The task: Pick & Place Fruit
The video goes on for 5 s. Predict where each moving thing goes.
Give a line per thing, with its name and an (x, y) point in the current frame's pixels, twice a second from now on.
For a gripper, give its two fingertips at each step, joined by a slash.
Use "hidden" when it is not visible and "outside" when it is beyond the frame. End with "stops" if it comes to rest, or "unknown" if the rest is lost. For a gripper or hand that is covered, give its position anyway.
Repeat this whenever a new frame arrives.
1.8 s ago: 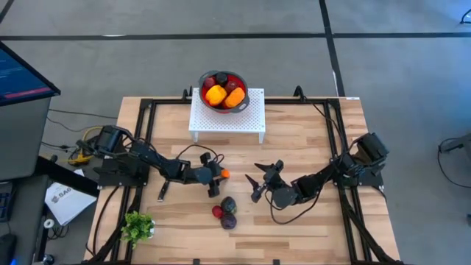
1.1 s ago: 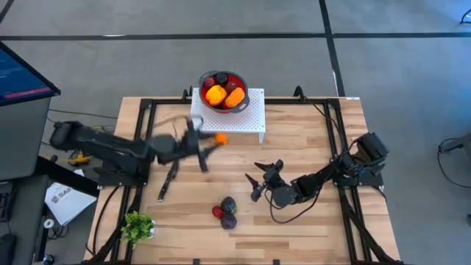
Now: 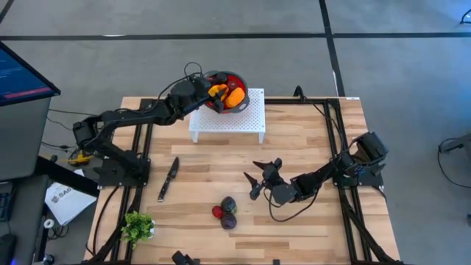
red pomegranate: (218, 212) (218, 212) (218, 212) (218, 212) (217, 213) (217, 213) (218, 207) (218, 200) (220, 194) (222, 198) (225, 200)
robot's left gripper: (219, 80)/(227, 88) (223, 99)/(228, 111) (213, 178)/(210, 188) (207, 199)/(202, 212) (220, 208)/(213, 220) (219, 211)/(213, 220) (220, 205)/(217, 213) (220, 195)/(219, 203) (223, 189)/(222, 197) (223, 190)/(222, 198) (225, 183)/(221, 201)
robot's right gripper: (244, 172)/(253, 162) (244, 173)/(252, 163) (244, 173)/(252, 163) (243, 172)/(252, 162) (242, 178)/(250, 168) (243, 183)/(250, 173) (240, 189)/(245, 178) (226, 202)/(227, 187) (219, 200)/(222, 186) (219, 200)/(221, 192) (229, 206)/(231, 198)

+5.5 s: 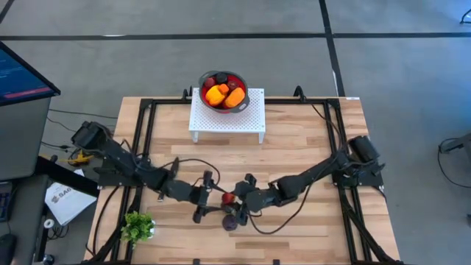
red pomegranate: (228, 199) (228, 199) (228, 196) (229, 194) (226, 193) (223, 192) (222, 194) (221, 195) (219, 193) stops
robot's left gripper: (227, 193)/(223, 208) (227, 193)/(225, 203) (227, 194)/(226, 202) (227, 190)/(226, 198) (224, 190)/(222, 199) (221, 188)/(219, 198) (221, 188)/(219, 198) (225, 186)/(221, 203) (220, 183)/(217, 197) (222, 184)/(218, 199) (221, 187)/(219, 196)
robot's right gripper: (226, 203)/(229, 194) (226, 203)/(229, 193) (225, 204)/(227, 193) (231, 198)/(235, 184) (240, 205)/(243, 187) (225, 204)/(229, 184) (222, 201)/(224, 188) (221, 201)/(223, 192) (220, 199)/(222, 190) stops

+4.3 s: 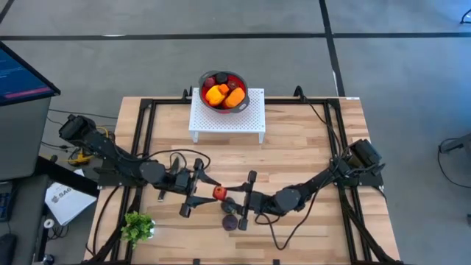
red pomegranate: (219, 193) (220, 192) (220, 176) (217, 113) (208, 86) stops
robot's left gripper: (221, 185)/(218, 199) (221, 187)/(219, 196) (221, 180)/(220, 190) (218, 107)/(222, 115) (206, 83)/(212, 89) (204, 83)/(210, 89) (202, 84)/(209, 89) (200, 83)/(207, 88) (197, 81)/(208, 87) (207, 111)/(212, 121) (206, 184)/(205, 191)
robot's right gripper: (220, 198)/(222, 189) (220, 198)/(222, 188) (221, 199)/(226, 183) (222, 200)/(227, 185) (221, 200)/(227, 185) (221, 201)/(226, 186) (221, 201)/(226, 186) (221, 202)/(226, 186) (221, 202)/(226, 186) (221, 202)/(227, 186) (227, 208)/(234, 191)

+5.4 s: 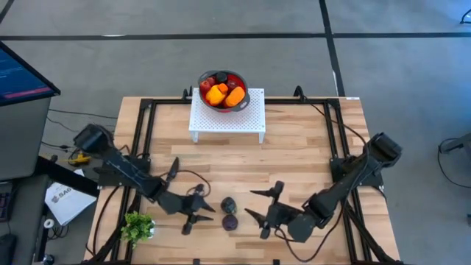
dark mangosteen with green cap: (228, 205) (228, 205) (230, 204) (235, 196) (233, 189) (232, 190) (231, 194) (232, 195) (230, 187) (228, 183) (229, 183)
robot's left gripper: (215, 212)/(213, 218) (231, 199)/(225, 214) (232, 199)/(226, 212) (236, 189)/(234, 200) (233, 182)/(231, 193) (233, 182)/(231, 193) (234, 181)/(229, 197) (234, 171)/(228, 192) (227, 178)/(225, 198) (231, 174)/(229, 192) (231, 178)/(229, 190)
robot's right gripper: (245, 208)/(250, 191) (249, 211)/(254, 195) (247, 208)/(252, 193) (249, 209)/(255, 195) (232, 195)/(238, 180) (229, 196)/(235, 181) (229, 199)/(233, 188) (231, 201)/(235, 190) (229, 192)/(233, 181) stops

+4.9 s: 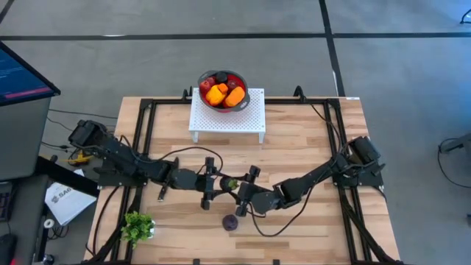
dark mangosteen with green cap: (228, 183) (230, 184) (228, 188) (225, 193) (224, 195) (225, 189) (226, 182) (224, 171) (221, 142) (218, 114) (215, 97)
robot's left gripper: (231, 178)/(229, 190) (229, 172)/(230, 183) (228, 188)/(224, 200) (228, 186)/(225, 199) (229, 184)/(225, 202) (227, 176)/(225, 193) (227, 176)/(227, 189) (225, 166)/(226, 178) (215, 97)/(223, 107) (214, 88)/(222, 97) (210, 92)/(219, 99)
robot's right gripper: (227, 189)/(231, 178) (235, 189)/(241, 175) (243, 198)/(246, 182) (228, 203)/(231, 185) (226, 202)/(227, 191) (227, 193)/(230, 182) (226, 190)/(229, 179) (234, 192)/(239, 178) stops

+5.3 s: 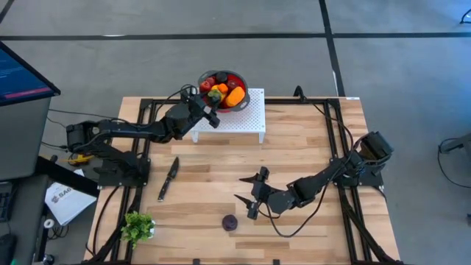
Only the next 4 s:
robot's left gripper: (209, 92)/(220, 101) (206, 88)/(219, 99) (213, 96)/(222, 109) (219, 93)/(226, 101) (215, 93)/(217, 95) (208, 92)/(208, 92) (213, 107)/(213, 107) (214, 183)/(214, 183) (199, 185)/(199, 185)
robot's right gripper: (235, 195)/(240, 180) (235, 195)/(240, 180) (234, 194)/(239, 180) (233, 192)/(239, 177) (234, 193)/(239, 179) (234, 193)/(239, 179) (235, 195)/(240, 180) (236, 225)/(233, 210) (230, 226)/(225, 213)

